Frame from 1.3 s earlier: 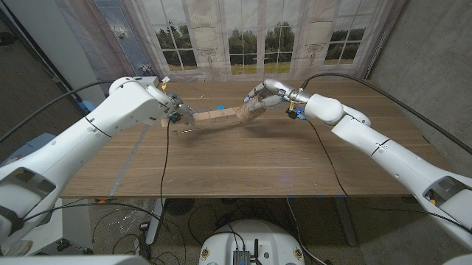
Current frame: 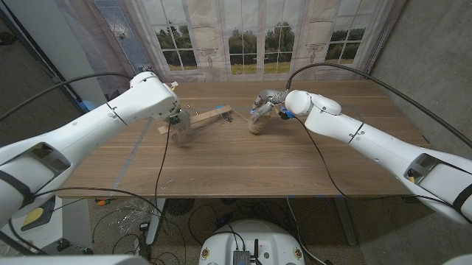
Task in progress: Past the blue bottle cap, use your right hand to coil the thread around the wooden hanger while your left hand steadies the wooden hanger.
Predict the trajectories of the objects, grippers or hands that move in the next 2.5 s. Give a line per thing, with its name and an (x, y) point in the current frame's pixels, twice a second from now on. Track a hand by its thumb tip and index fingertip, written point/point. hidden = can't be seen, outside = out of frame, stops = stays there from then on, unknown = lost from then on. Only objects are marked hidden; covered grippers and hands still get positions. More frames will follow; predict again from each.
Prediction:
wooden hanger: (195, 121) (198, 129) (198, 130) stops
left robot hand: (186, 131)/(189, 120) (189, 129)/(193, 114) (191, 121)/(191, 108) (194, 113)/(188, 102) (196, 105)/(187, 95) (195, 93)/(188, 84)
right robot hand: (251, 119)/(252, 112) (253, 119)/(254, 110) (250, 111)/(252, 102) (248, 103)/(249, 94) (248, 96)/(249, 86) (257, 92)/(256, 78)

